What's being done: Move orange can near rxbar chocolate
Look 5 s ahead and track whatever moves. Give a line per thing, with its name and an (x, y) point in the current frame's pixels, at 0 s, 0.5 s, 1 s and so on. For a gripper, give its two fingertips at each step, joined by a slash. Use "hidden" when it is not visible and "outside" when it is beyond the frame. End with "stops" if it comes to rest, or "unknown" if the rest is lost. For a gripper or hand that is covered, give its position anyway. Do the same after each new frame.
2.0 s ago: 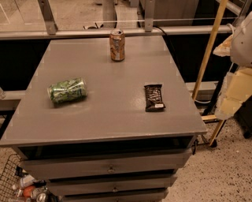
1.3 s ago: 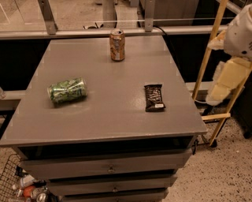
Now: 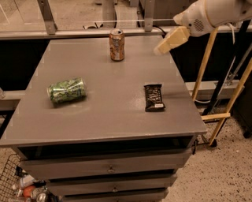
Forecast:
orange can: (117, 45) (117, 45) (117, 45) (117, 45) (117, 45) (117, 45) (117, 45) (116, 45) (112, 47) (114, 44) (122, 43)
robot gripper with yellow fingers: (156, 52)/(174, 19) (142, 52)/(161, 22) (127, 53)/(147, 25) (117, 53)/(137, 28) (114, 55)/(134, 30) (112, 57)/(131, 32) (107, 56)/(127, 33) (104, 54)/(120, 36) (105, 49)/(111, 41) (108, 47)/(114, 39) (116, 45)/(121, 38)

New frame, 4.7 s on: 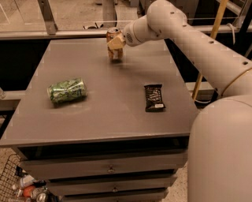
orange can: (115, 44) (126, 43) (136, 42) (145, 44) (149, 51) (153, 59) (155, 63) (154, 66) (153, 67) stops
robot gripper with yellow fingers: (109, 46)/(115, 39) (119, 45)/(125, 37) (129, 44)/(135, 36) (138, 46)/(143, 38) (142, 54)/(146, 45) (146, 62)/(150, 53) (147, 66)/(152, 57) (147, 68)/(152, 59) (145, 69)/(150, 60) stops

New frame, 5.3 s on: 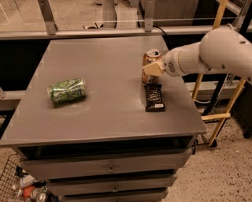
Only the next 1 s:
robot gripper with yellow fingers: (144, 70)/(149, 60) (141, 75)/(150, 55) (144, 79)/(157, 51)

